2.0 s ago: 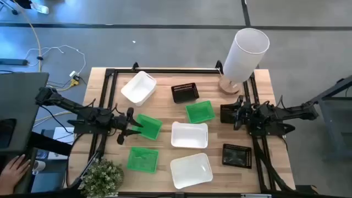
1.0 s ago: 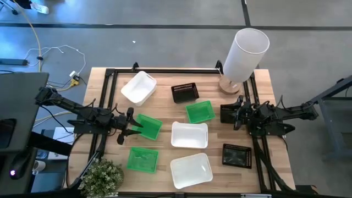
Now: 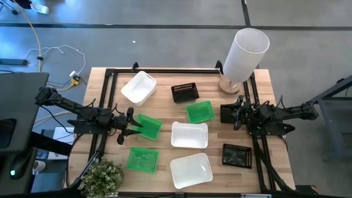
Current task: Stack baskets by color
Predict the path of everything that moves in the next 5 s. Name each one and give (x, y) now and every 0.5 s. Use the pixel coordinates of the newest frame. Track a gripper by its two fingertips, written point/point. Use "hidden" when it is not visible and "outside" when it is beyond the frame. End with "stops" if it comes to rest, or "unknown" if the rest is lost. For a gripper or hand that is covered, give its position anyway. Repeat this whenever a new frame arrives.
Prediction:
robot's right gripper: (221, 110)/(222, 105) (221, 110)/(222, 105) (221, 110)/(222, 105) (221, 110)/(222, 105) (221, 110)/(222, 105) (221, 111)/(222, 107) (222, 114)/(222, 110) (226, 113)/(224, 108) (210, 122)/(210, 116) (203, 139)/(202, 132) (197, 151)/(195, 144)

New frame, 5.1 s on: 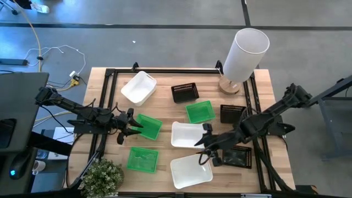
white plastic basket: (191, 170) (191, 170) (191, 170) (191, 170) (191, 170) (192, 168) (193, 154) (195, 140) (197, 129) (195, 129) (192, 132)
robot's right gripper: (196, 153)/(195, 146) (194, 157)/(193, 151) (192, 161)/(190, 155) (191, 160)/(189, 154) (191, 159)/(190, 155) (190, 156)/(190, 156) (189, 152)/(189, 152) (194, 129)/(194, 129) (202, 115)/(202, 115) (198, 117)/(198, 117) (193, 121)/(193, 121)

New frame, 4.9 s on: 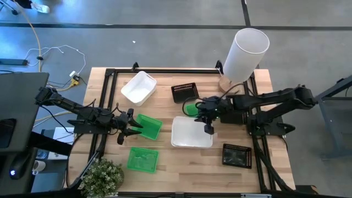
robot's left gripper: (143, 128)/(142, 133) (143, 128)/(142, 133) (143, 129)/(142, 133) (143, 129)/(142, 133) (143, 127)/(142, 132) (144, 122)/(143, 127) (144, 128)/(144, 133) (143, 143)/(142, 149) (143, 145)/(142, 150) stops

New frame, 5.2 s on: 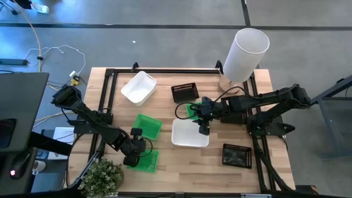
green plastic basket: (142, 160) (142, 161) (141, 147) (142, 135) (144, 129) stops
robot's left gripper: (142, 149)/(142, 149) (141, 149)/(141, 149) (140, 134)/(140, 134) (141, 121)/(141, 121) (144, 116)/(144, 116) (145, 115)/(145, 115) (145, 116)/(145, 116) (145, 118)/(145, 118) (145, 118)/(145, 119) (145, 116)/(143, 120) (144, 112)/(143, 117)
robot's right gripper: (193, 121)/(193, 116) (193, 121)/(193, 116) (193, 122)/(193, 116) (193, 122)/(194, 117) (193, 122)/(194, 117) (194, 126)/(194, 121) (194, 126)/(194, 121) (194, 126)/(194, 121) (194, 126)/(194, 121) (197, 126)/(198, 121) (210, 128)/(211, 123)

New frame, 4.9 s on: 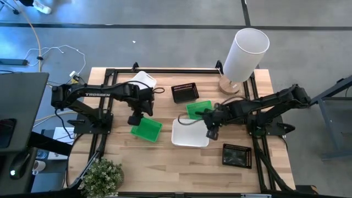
black plastic basket: (234, 114) (234, 114) (234, 114) (234, 114) (234, 115) (235, 116) (236, 118) (239, 129) (242, 140) (243, 148) (239, 151)
robot's right gripper: (207, 127)/(209, 122) (219, 132)/(220, 127) (227, 128)/(229, 123) (227, 125)/(229, 120) (227, 125)/(228, 120) (228, 123)/(229, 122) (229, 124)/(229, 124) (233, 133)/(233, 133) (235, 148)/(235, 148) (237, 156)/(237, 156) (233, 160)/(233, 160)

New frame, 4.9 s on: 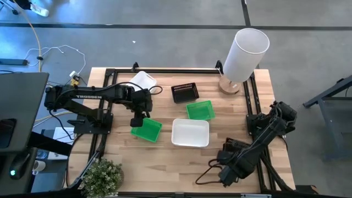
robot's left gripper: (147, 112)/(146, 117) (147, 112)/(146, 117) (147, 112)/(146, 117) (147, 112)/(146, 117) (147, 112)/(147, 117) (147, 104)/(148, 109) (146, 93)/(148, 97) (144, 92)/(147, 95) (145, 93)/(147, 96) (145, 94)/(148, 98) (146, 99)/(147, 99)
robot's right gripper: (233, 160)/(233, 160) (233, 160)/(233, 160) (233, 161)/(233, 161) (233, 163)/(234, 159) (222, 157)/(224, 151) (208, 140)/(211, 135) (205, 123)/(207, 118) (208, 111)/(211, 106) stops

